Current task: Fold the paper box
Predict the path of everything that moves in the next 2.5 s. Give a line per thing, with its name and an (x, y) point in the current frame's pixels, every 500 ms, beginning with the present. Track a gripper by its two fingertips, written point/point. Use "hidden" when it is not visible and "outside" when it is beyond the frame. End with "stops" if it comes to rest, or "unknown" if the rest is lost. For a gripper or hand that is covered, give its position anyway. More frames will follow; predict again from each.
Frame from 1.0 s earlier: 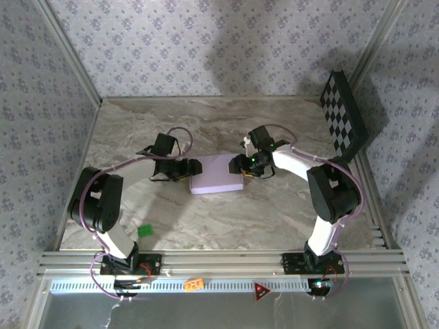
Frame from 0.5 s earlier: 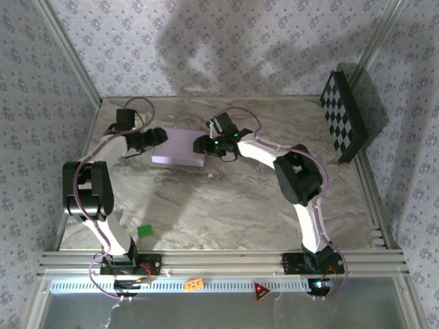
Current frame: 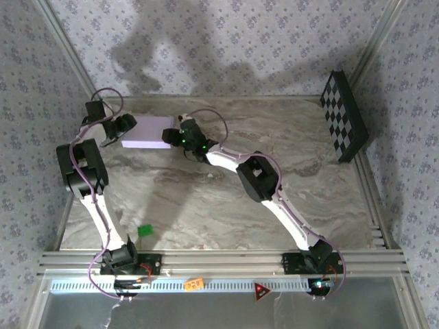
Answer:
robot's left gripper: (124, 131)/(134, 123) (122, 132)/(131, 123) (110, 126)/(125, 113) (121, 144)/(142, 136) (126, 166)/(149, 163) (126, 162)/(149, 160)
robot's right gripper: (164, 134)/(173, 135) (159, 133)/(170, 134) (177, 130)/(196, 130) (232, 137)/(253, 135) (282, 165)/(306, 161) (290, 157)/(313, 156)

